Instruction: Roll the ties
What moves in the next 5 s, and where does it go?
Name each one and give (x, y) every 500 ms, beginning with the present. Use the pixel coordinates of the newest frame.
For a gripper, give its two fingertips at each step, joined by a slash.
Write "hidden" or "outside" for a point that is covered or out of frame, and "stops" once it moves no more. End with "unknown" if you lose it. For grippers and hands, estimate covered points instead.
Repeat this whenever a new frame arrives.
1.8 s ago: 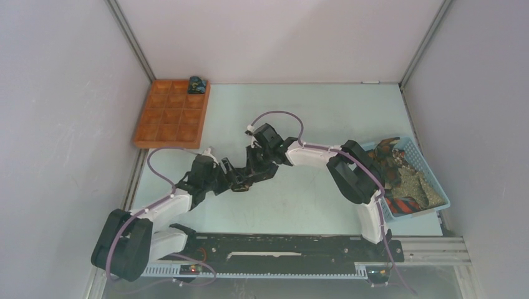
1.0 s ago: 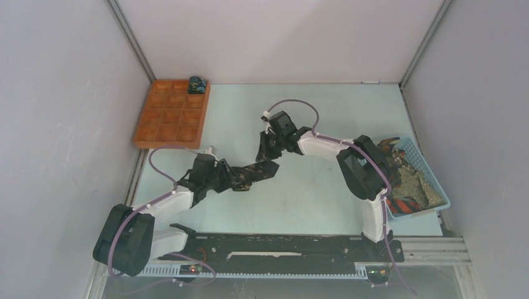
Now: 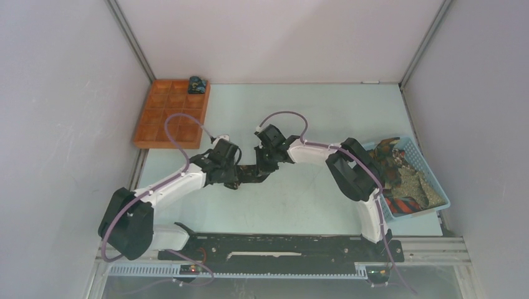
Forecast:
robot's left gripper: (225, 177)/(233, 176) (223, 176)/(231, 176) (220, 170)/(228, 171) (223, 168)/(229, 171) (229, 170)/(236, 174) (233, 171)/(245, 178) (234, 164)/(253, 171) (226, 181)/(231, 182) (225, 194)/(225, 194) (232, 190)/(232, 190) (234, 185)/(234, 185)
robot's right gripper: (256, 176)/(256, 176) (258, 181)/(258, 181) (278, 174)/(278, 174) (285, 173)/(285, 173) (286, 171)/(286, 171) (288, 168)/(288, 168) (290, 163)/(290, 163) (268, 145)/(268, 145) (245, 152)/(245, 152) (238, 162)/(238, 162) (237, 164)/(237, 164)

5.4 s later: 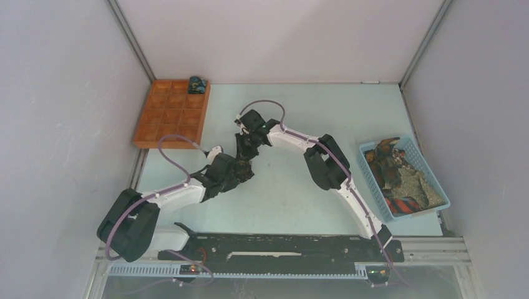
robot's left gripper: (235, 181)/(235, 181) (236, 178)/(236, 178) (237, 176)/(237, 176) (235, 178)/(238, 176) (226, 184)/(233, 180) (210, 175)/(228, 167) (221, 165)/(238, 159) (227, 165)/(243, 160) (236, 175)/(246, 164) (233, 179)/(245, 166) (226, 175)/(243, 166)
robot's right gripper: (237, 164)/(237, 164) (239, 165)/(239, 165) (240, 165)/(240, 165) (242, 163)/(242, 163) (247, 161)/(247, 161) (270, 155)/(274, 156) (261, 173)/(265, 174) (253, 174)/(255, 175) (254, 170)/(256, 171) (261, 170)/(264, 171) (261, 160)/(265, 161)

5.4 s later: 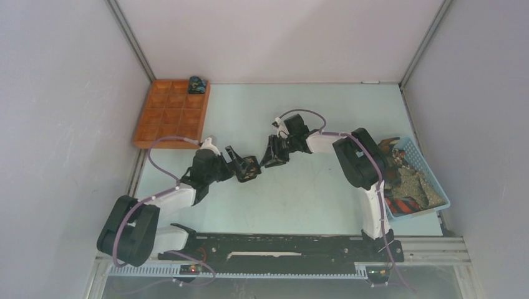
dark brown patterned tie: (247, 168) (246, 168) (246, 168) (249, 168) (250, 168) (252, 169) (249, 166) (224, 144) (207, 137) (191, 131) (186, 132)
robot's left gripper: (232, 170)/(248, 163) (237, 171)/(252, 164) (240, 167)/(254, 160) (244, 168)/(255, 162) (248, 168)/(255, 165) (250, 170)/(256, 167) (249, 168)/(254, 164) (222, 144)/(227, 138) (192, 131)/(197, 124) (179, 122)/(185, 115) (177, 132)/(183, 125)
robot's right gripper: (261, 165)/(264, 166) (256, 165)/(259, 166) (256, 166)/(259, 167) (256, 166)/(259, 167) (260, 166)/(262, 166) (278, 155)/(281, 156) (279, 157)/(282, 158) stops

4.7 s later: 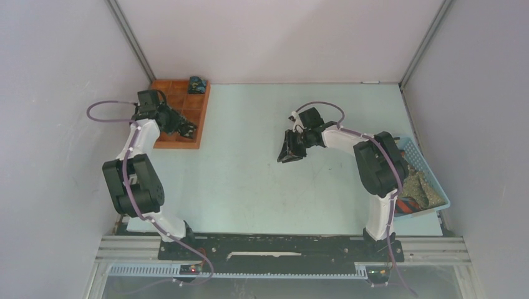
robot's left gripper: (178, 127)/(183, 120) (177, 134)/(184, 125) (182, 136)/(191, 126) (184, 135)/(190, 128) (187, 134)/(191, 128) (185, 137)/(193, 125) (181, 137)/(188, 128) (190, 135)/(194, 132) (191, 134)/(194, 132) (187, 133)/(193, 129) (181, 137)/(185, 135)

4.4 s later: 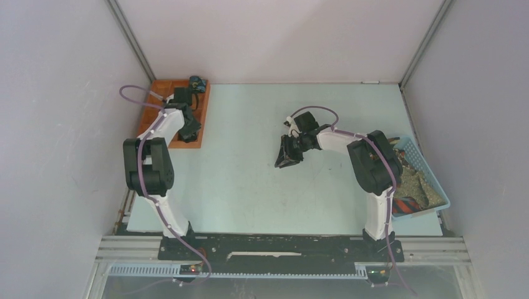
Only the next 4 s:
robot's left gripper: (189, 135)/(195, 132) (179, 134)/(184, 131) (183, 140)/(186, 138) (185, 140)/(185, 140) (190, 137)/(190, 137) (193, 137)/(193, 137) (196, 142)/(205, 135) (182, 148)/(203, 135) (176, 174)/(198, 163)
robot's right gripper: (276, 166)/(279, 166) (276, 166)/(279, 166) (276, 167)/(279, 167) (276, 168)/(279, 169) (275, 169)/(278, 170) (275, 169)/(277, 169) (274, 169)/(276, 169) (271, 170)/(274, 170) (262, 148)/(277, 140)

